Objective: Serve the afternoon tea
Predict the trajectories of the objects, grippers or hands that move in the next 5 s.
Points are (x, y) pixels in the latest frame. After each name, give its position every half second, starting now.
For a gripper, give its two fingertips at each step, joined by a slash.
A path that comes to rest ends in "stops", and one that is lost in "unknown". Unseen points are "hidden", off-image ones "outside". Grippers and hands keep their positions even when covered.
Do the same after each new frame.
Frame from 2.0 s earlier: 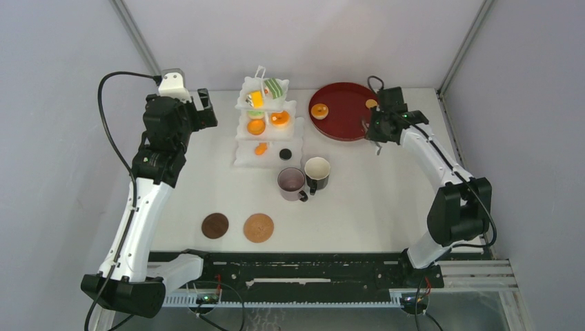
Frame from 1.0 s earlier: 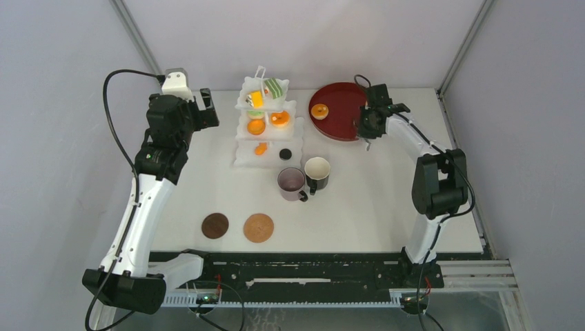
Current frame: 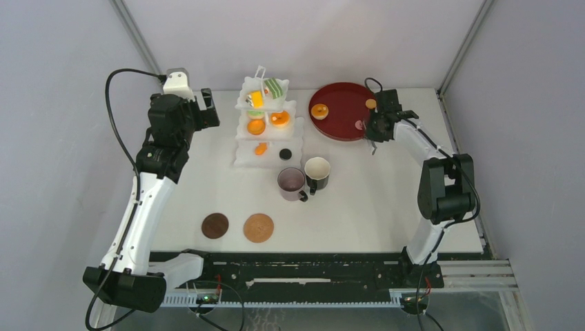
pink round cookie: (359, 124) (350, 123) (349, 123) (349, 122) (349, 120) (346, 116) (328, 115) (305, 122) (299, 128) (298, 133) (296, 135)
metal serving tongs: (370, 134) (365, 131) (362, 138) (360, 137) (358, 134) (354, 130) (336, 130) (315, 135) (312, 138) (312, 139) (340, 138)
robot's right gripper: (366, 138)/(368, 139) (359, 133)/(362, 133) (357, 144)/(367, 144) (353, 139)/(363, 139) (353, 139)/(359, 139) (353, 130)/(360, 130) (331, 128)/(338, 128) (310, 139)/(317, 138) (306, 143)/(315, 141) (305, 143)/(314, 141) (324, 137)/(328, 137)

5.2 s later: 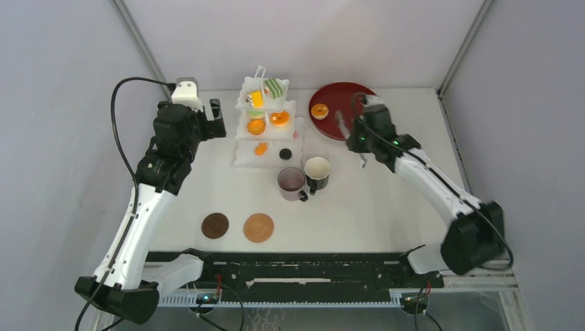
metal serving tongs: (353, 137) (388, 155) (396, 160) stops
purple mug: (292, 184) (292, 184) (292, 184) (292, 184) (292, 184) hidden (289, 182) (270, 186) (232, 197) hidden (208, 215)
robot's left gripper: (189, 117)/(221, 116) (234, 176)/(261, 177) (259, 187)/(286, 187) (285, 199)/(309, 202) (293, 196)/(312, 198) (279, 195)/(296, 194) (285, 199)/(293, 198) (274, 200)/(277, 199) (233, 214)/(236, 213) (218, 230)/(220, 229) (217, 233)/(219, 231)
robot's right gripper: (350, 142)/(354, 142) (391, 174)/(395, 175) (378, 151)/(399, 162) (374, 149)/(397, 159) (375, 157)/(398, 166) (372, 158)/(395, 167) (370, 158)/(393, 167) (368, 155)/(391, 164) (357, 158)/(380, 165) (352, 161)/(374, 167) (338, 174)/(362, 175)

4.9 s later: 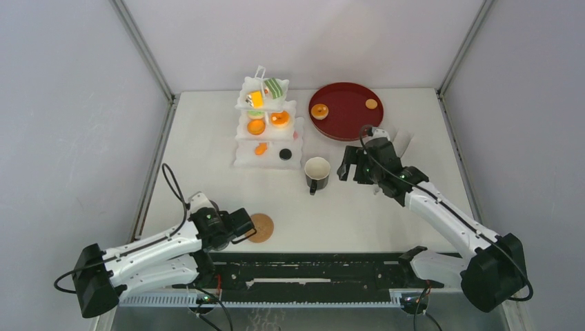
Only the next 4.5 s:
black mug with cream interior: (316, 174) (316, 174) (316, 174) hidden hidden (262, 210) (264, 214) (258, 219) stops
robot's left gripper: (217, 233)/(219, 231) (213, 238)/(227, 227) (213, 236)/(230, 225) (206, 228)/(226, 219) (200, 211)/(222, 204) (177, 196)/(200, 183) (170, 191)/(195, 176) (171, 191)/(197, 176) (173, 188)/(199, 174) (170, 144)/(197, 130)
robot's right gripper: (339, 172)/(363, 174) (319, 191)/(344, 190) (306, 194)/(331, 193) (302, 190)/(321, 191) (315, 187)/(316, 187) (281, 214)/(283, 212) (273, 233)/(275, 231) (267, 235)/(272, 228) (256, 235)/(272, 217) (307, 121)/(335, 118)

